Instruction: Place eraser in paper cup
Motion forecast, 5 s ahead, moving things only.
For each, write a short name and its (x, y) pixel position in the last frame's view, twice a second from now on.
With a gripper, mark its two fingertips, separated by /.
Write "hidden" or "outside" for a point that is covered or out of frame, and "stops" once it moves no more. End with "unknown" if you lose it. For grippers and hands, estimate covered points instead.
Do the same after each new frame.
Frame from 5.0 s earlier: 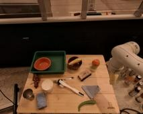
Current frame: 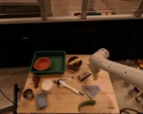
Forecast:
robot's right gripper: (95, 81)/(88, 67) (93, 80)/(87, 68) (92, 81)/(86, 68) (91, 81)/(85, 68) (90, 80)/(85, 68) (91, 80)/(86, 68) (92, 80)/(87, 68) (89, 80)/(83, 69) (87, 80)/(83, 72) (86, 75)/(85, 74) (85, 73)/(85, 73)

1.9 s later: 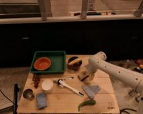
eraser in tan and black sleeve: (84, 75) (84, 75) (84, 75) (84, 75) (84, 75) (84, 75) (84, 75) (82, 75) (79, 75) (76, 75) (74, 75)
robot's right gripper: (90, 81)/(85, 68) (90, 80)/(85, 68) (91, 80)/(87, 68) (89, 80)/(83, 69) (88, 80)/(83, 71) (86, 76)/(85, 74) (85, 73)/(85, 73) (85, 73)/(84, 72) (83, 72)/(83, 71) (81, 70)/(80, 70) (78, 70)/(77, 69)

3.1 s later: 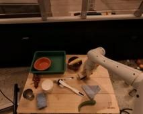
eraser in tan and black sleeve: (84, 75) (81, 75) (78, 75) (76, 75) (73, 75) (71, 75) (68, 75) (66, 75) (63, 75) (60, 75) (58, 75)
robot's right gripper: (85, 73)/(85, 73) (84, 73)/(84, 72) (83, 71)/(82, 71) (80, 70)/(80, 69) (78, 70)/(77, 69) (73, 69)/(73, 68) (70, 69)/(69, 68) (67, 69)/(66, 69) (63, 70)/(62, 70) (60, 72)/(59, 71) (57, 74)/(56, 74)

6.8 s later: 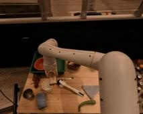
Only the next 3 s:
eraser in tan and black sleeve: (53, 79) (51, 80) (48, 82) (47, 84) (47, 84) stops
robot's right gripper: (51, 78)/(50, 78) (49, 79)/(48, 79) (46, 81)/(45, 81) (46, 83)/(44, 83) (51, 83)/(40, 85) (54, 82)/(37, 85) (55, 82)/(37, 84)

